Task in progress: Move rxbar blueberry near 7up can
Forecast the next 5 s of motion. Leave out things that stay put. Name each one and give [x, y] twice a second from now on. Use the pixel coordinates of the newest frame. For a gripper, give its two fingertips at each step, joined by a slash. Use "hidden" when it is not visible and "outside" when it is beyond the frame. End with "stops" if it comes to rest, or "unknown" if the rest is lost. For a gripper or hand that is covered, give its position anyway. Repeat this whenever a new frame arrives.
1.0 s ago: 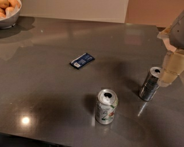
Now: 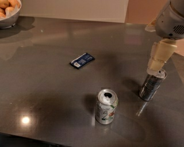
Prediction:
blue rxbar blueberry bar: [83, 61] [83, 61] [83, 61] [83, 61] [83, 61] [83, 61] [83, 61] [83, 61] [83, 61] [87, 62] [93, 63]
robot gripper: [151, 72]/[147, 29] [136, 61]/[132, 23] [121, 55]/[114, 22] [109, 56]/[101, 26] [101, 59]/[91, 32] [95, 64]/[83, 38] [89, 68]/[76, 45] [87, 68]/[77, 52] [83, 66]/[78, 58] [87, 65]/[83, 58] [94, 66]/[89, 59]

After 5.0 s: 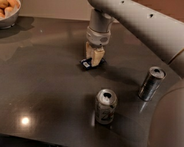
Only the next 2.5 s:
blue rxbar blueberry bar: [93, 63] [99, 68] [104, 77] [107, 84] [107, 89] [106, 92]
robot gripper: [94, 66]/[89, 59] [101, 72]/[95, 64] [107, 82]/[100, 73] [110, 89]/[102, 80] [111, 93]/[102, 85] [113, 95]/[101, 85]

